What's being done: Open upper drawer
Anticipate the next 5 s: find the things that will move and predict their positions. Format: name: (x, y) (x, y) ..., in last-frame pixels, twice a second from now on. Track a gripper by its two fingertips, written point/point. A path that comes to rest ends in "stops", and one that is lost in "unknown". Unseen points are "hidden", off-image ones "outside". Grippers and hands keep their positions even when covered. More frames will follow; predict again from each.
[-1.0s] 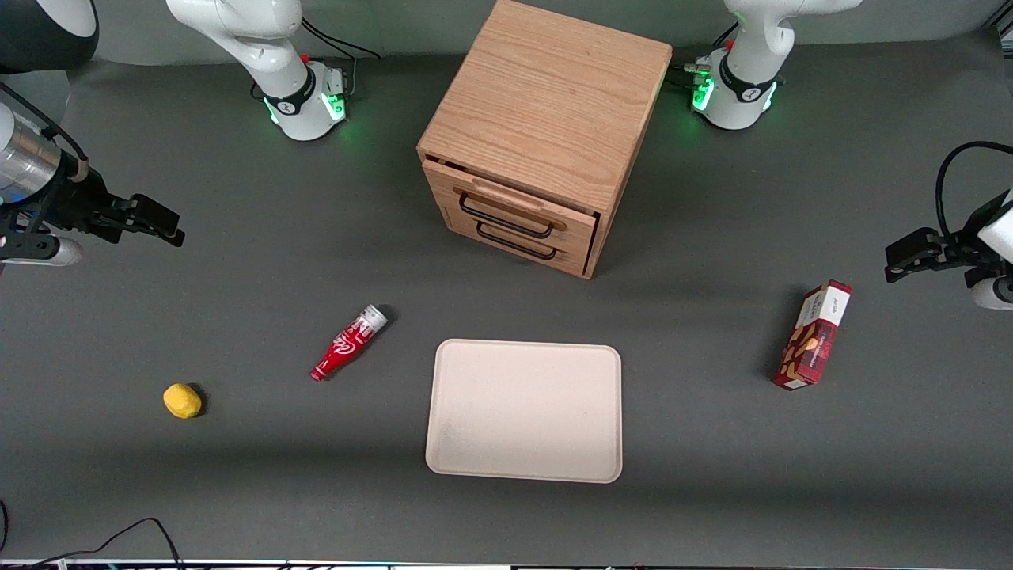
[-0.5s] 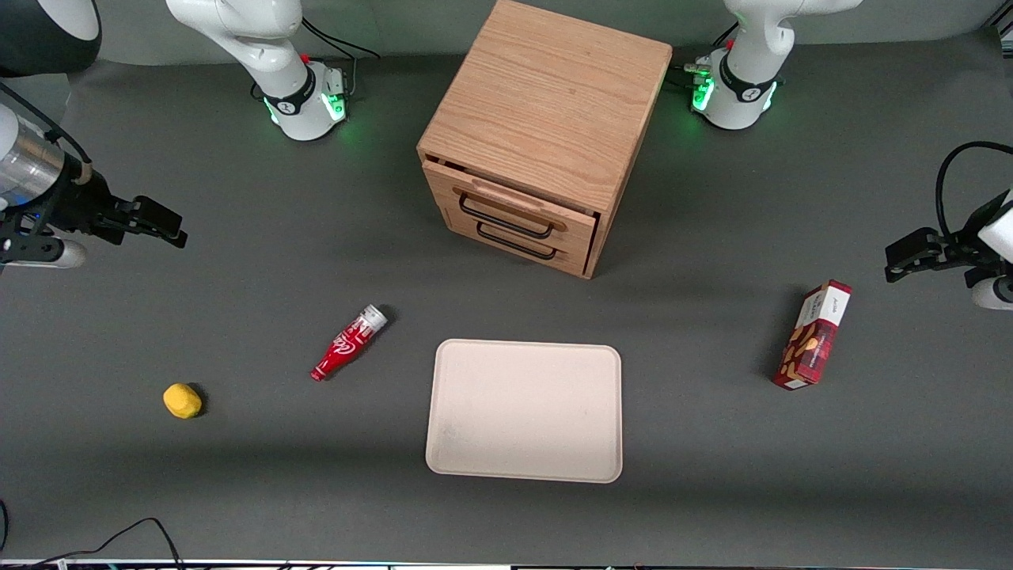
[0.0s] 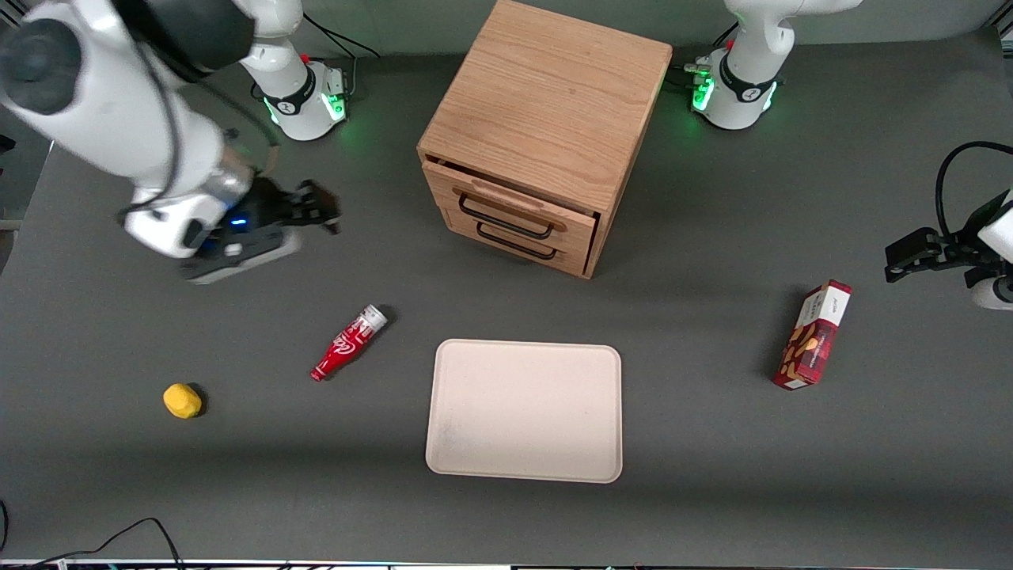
wooden upper drawer with black handle: (533, 149) (533, 149) (533, 149) (533, 151) (530, 160) (516, 195) (501, 231) (491, 252) stops
gripper: (274, 251)/(331, 230) (419, 239)/(463, 201) (478, 241)/(510, 201) (477, 255)/(507, 215) (473, 274)/(500, 233) (443, 313)/(471, 272) (418, 354)/(451, 313) (399, 374)/(436, 334) (398, 378)/(435, 338) (403, 376)/(440, 338) (406, 375)/(445, 337)

